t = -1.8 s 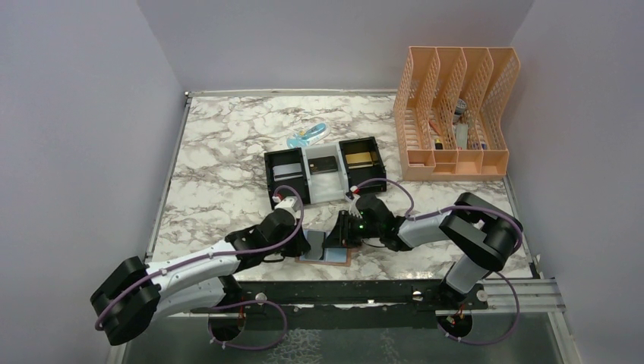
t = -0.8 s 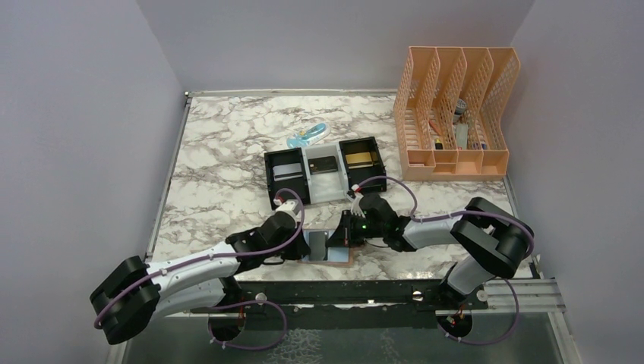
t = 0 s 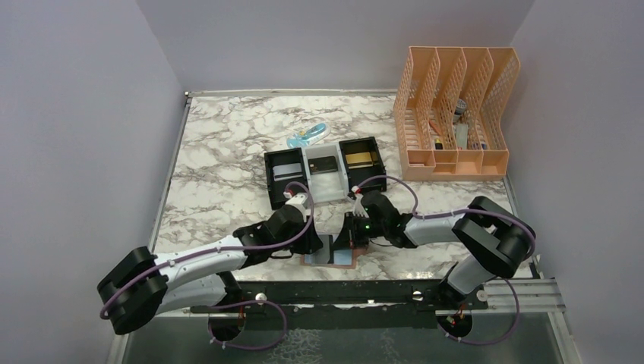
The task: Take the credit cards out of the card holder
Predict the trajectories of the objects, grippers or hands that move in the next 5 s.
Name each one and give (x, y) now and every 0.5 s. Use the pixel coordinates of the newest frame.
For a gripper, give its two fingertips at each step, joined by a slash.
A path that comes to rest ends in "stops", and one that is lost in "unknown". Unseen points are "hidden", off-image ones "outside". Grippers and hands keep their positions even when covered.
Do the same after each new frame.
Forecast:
black credit card: (324, 248) (329, 247) (331, 246) (334, 246) (336, 246) (336, 246) (338, 246) (337, 246) (343, 239) (347, 232) (348, 226)
robot's left gripper: (316, 243)/(322, 244) (321, 245)/(325, 246) (320, 245)/(325, 246) (321, 245)/(325, 246) (326, 246)/(327, 246) (327, 246)/(328, 246) (328, 246)/(329, 246) (326, 247)/(327, 247) (323, 248)/(325, 249) (308, 240)/(326, 245) (277, 203)/(307, 207)
robot's right gripper: (333, 247)/(334, 247) (339, 245)/(341, 245) (336, 244)/(338, 245) (343, 245)/(344, 245) (339, 242)/(343, 243) (341, 244)/(341, 245) (341, 245)/(343, 246) (337, 248)/(339, 248) (343, 242)/(344, 242) (350, 232)/(350, 232) (349, 228)/(350, 228)

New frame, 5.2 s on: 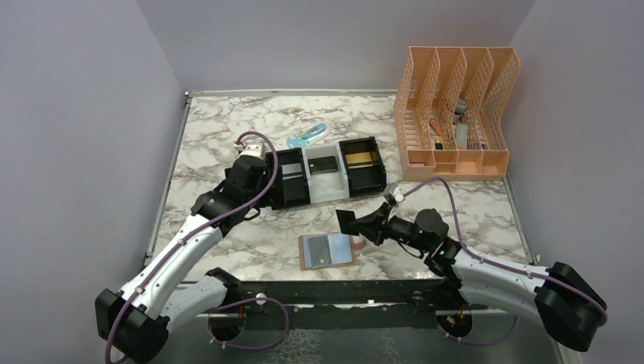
black credit card: (347, 222) (340, 194) hidden hidden hidden hidden hidden hidden hidden hidden hidden
robot's left gripper: (252, 193)/(283, 192) (232, 194)/(265, 191) (227, 193)/(259, 189) (229, 195)/(261, 191) (230, 196)/(262, 191) stops
robot's right gripper: (349, 224)/(350, 223) (343, 197)/(344, 196) (331, 178)/(331, 177) (328, 172)/(328, 171) (325, 161)/(326, 160) (320, 157)/(320, 156) (321, 160)/(322, 159) (324, 164)/(324, 160) (324, 168)/(324, 162) (324, 171)/(325, 164) (322, 161)/(327, 151)

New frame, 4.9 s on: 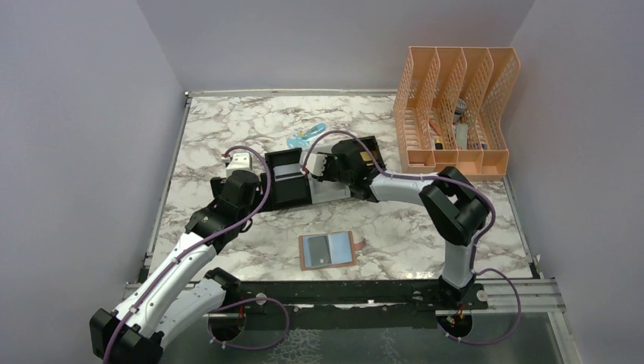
robot's left gripper: (234, 197)/(265, 195) (233, 196)/(265, 194) (232, 195)/(264, 192) (230, 195)/(262, 191) (230, 194)/(262, 191) (230, 195)/(262, 191) (235, 196)/(267, 193) (280, 219)/(303, 217) (306, 238)/(322, 236) (310, 241)/(321, 236) (314, 246)/(322, 242)
robot's right gripper: (323, 167)/(325, 159) (324, 161)/(347, 142) (316, 230)/(330, 222) (312, 243)/(324, 236) (309, 248)/(324, 239) (311, 245)/(318, 240) (315, 246)/(316, 246) (317, 241)/(318, 240) (317, 237)/(318, 237) stops

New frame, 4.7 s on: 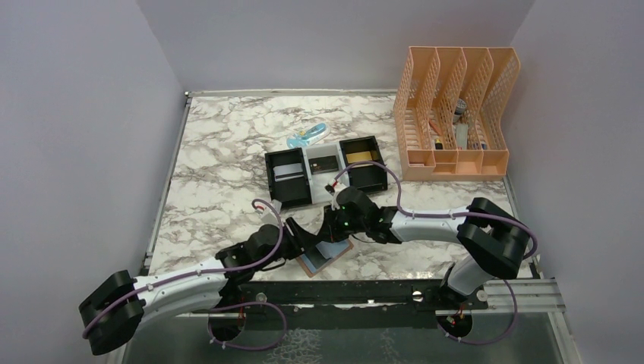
black credit card: (316, 256) (317, 255) (319, 253) (320, 253) (320, 252) (321, 252) (323, 252) (332, 250) (338, 248) stops
robot's left gripper: (313, 241)/(320, 238) (317, 244)/(325, 241) (328, 240)/(338, 237) (327, 232)/(341, 229) (316, 238)/(325, 236) (325, 242)/(333, 240) (327, 243)/(334, 241) (327, 243)/(331, 243) (327, 241)/(332, 240) (330, 248)/(335, 247) (332, 249)/(336, 249)
robot's right gripper: (317, 238)/(318, 237) (320, 230)/(328, 228) (351, 214)/(362, 213) (348, 220)/(358, 218) (333, 235)/(337, 233) (337, 235)/(342, 233) (337, 235)/(342, 233) (343, 242)/(345, 242) (348, 246)/(352, 245) stops

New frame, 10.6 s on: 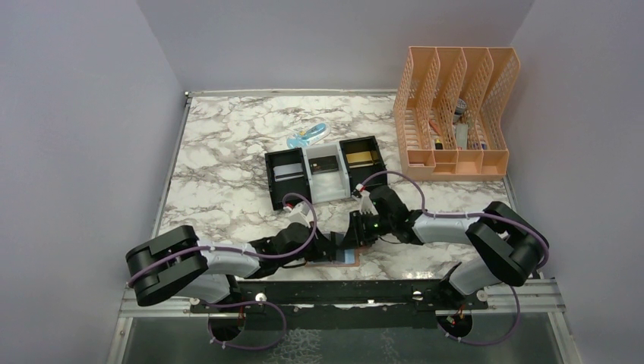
black credit card: (335, 246) (335, 246) (334, 245) (329, 237) (308, 224) (316, 222) (324, 221) (326, 220) (327, 222) (330, 218) (333, 214)
robot's left gripper: (337, 246)/(338, 246) (336, 246)/(336, 246) (336, 246)/(336, 246) (328, 235)/(328, 235) (308, 225)/(308, 225) (318, 225)/(318, 225) (324, 221)/(324, 221) (325, 220)/(325, 220) (325, 222)/(325, 222) (322, 223)/(323, 225) (310, 224)/(322, 224)
robot's right gripper: (341, 246)/(345, 245) (342, 245)/(345, 244) (342, 246)/(346, 244) (343, 233)/(353, 229) (355, 222)/(367, 218) (343, 226)/(347, 220) (334, 224)/(334, 221) (329, 224)/(328, 223) (327, 224)/(327, 223) (327, 222)/(327, 222) (342, 210)/(343, 209)

